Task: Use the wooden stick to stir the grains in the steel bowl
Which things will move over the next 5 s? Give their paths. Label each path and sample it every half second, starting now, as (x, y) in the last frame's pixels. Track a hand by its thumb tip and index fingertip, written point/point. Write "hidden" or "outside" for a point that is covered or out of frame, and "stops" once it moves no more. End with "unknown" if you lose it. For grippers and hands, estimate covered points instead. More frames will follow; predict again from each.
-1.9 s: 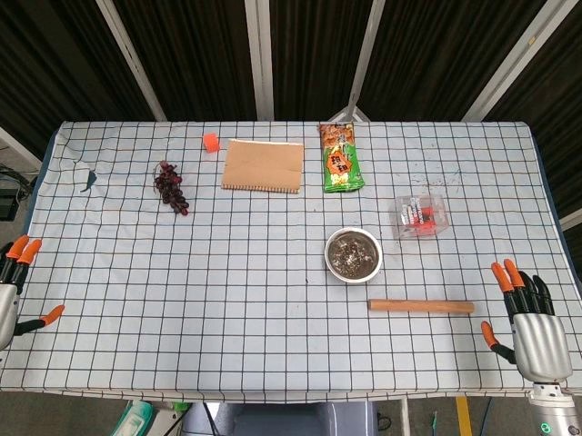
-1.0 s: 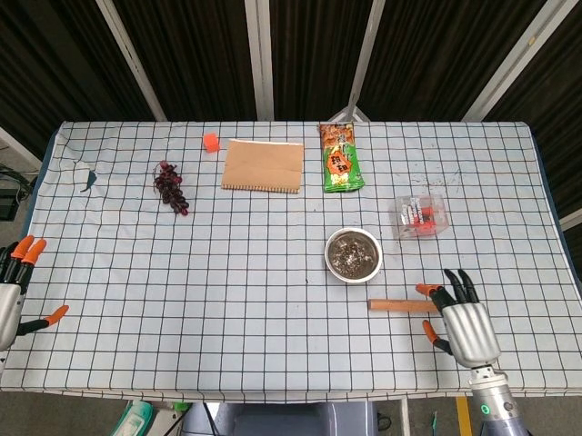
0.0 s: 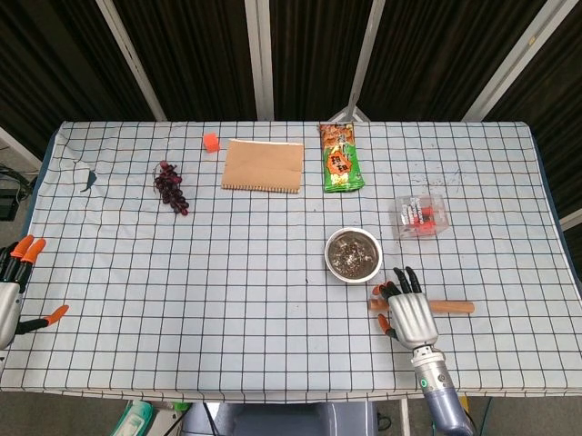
wooden stick: (421, 306) (421, 306) (421, 306) (421, 306) (422, 307) (422, 310) (421, 307) (422, 289) (432, 265) (409, 241) (385, 232)
right robot hand: (379, 315)/(374, 292) (385, 310)/(378, 291) (382, 310)/(377, 292) (386, 310)/(381, 296) (388, 309)/(384, 298) (390, 309)/(386, 299) (391, 305)/(389, 293) (401, 286)/(403, 270) (424, 256)/(434, 239) (413, 232)/(431, 216) (390, 223)/(408, 209)

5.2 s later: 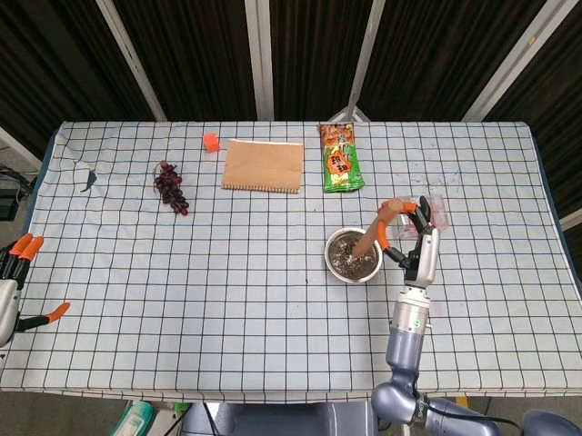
wooden stick: (376, 230) (362, 233) (363, 237) (363, 234) (365, 231) (361, 238) (366, 232) (390, 237) (433, 273) (436, 305) (435, 306)
right robot hand: (381, 222)/(398, 207) (366, 225)/(383, 212) (366, 228)/(382, 217) (365, 227)/(382, 216) (366, 224)/(384, 213) (362, 231)/(378, 219) (366, 227)/(384, 213) (385, 236)/(400, 220) (417, 276)/(417, 261) (414, 313)/(408, 299) (411, 314)/(406, 302)

